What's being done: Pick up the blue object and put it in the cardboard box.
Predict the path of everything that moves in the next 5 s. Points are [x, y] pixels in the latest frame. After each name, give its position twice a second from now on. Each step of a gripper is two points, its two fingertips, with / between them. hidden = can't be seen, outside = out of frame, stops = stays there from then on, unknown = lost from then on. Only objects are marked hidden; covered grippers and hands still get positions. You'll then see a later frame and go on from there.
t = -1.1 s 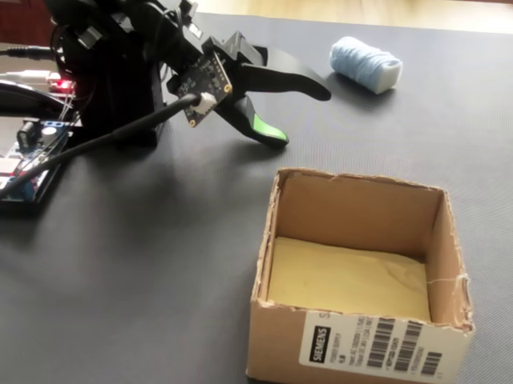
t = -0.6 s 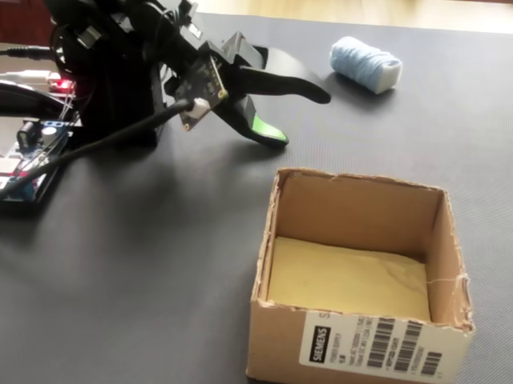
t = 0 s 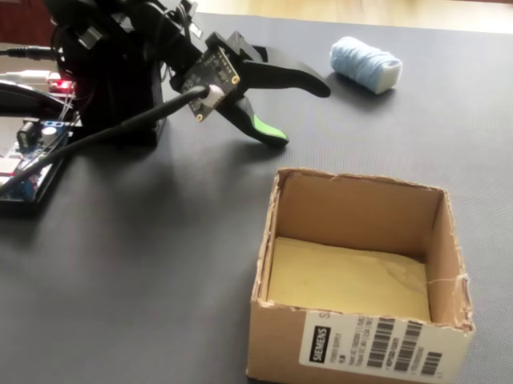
blue yarn-wrapped block: [366, 65] [366, 65] [366, 65] [366, 65] [366, 65] [367, 65] [375, 65] [383, 65] [397, 61] [393, 75] [368, 134]
black robot gripper: [286, 142]/[328, 94] [286, 142]/[328, 94] [287, 137]/[329, 89] [313, 85]/[356, 35] [334, 60]/[375, 18] [332, 68]/[370, 33] [343, 78]/[378, 48] [355, 75]/[382, 48] [376, 74]/[409, 42] [375, 87]/[420, 52] [354, 143]/[410, 110]

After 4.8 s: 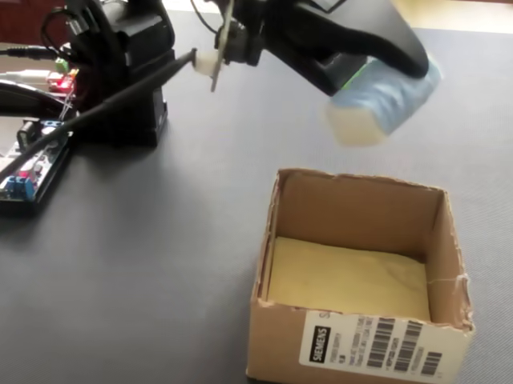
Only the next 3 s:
blue yarn-wrapped block: [383, 98] [346, 186] [347, 220] [347, 254] [347, 281] stops
black robot gripper: [366, 111]/[422, 74] [337, 190]/[391, 166] [337, 159]/[383, 122] [337, 129]/[376, 78] [324, 118]/[358, 58] [286, 146]/[328, 99] [286, 146]/[328, 101]

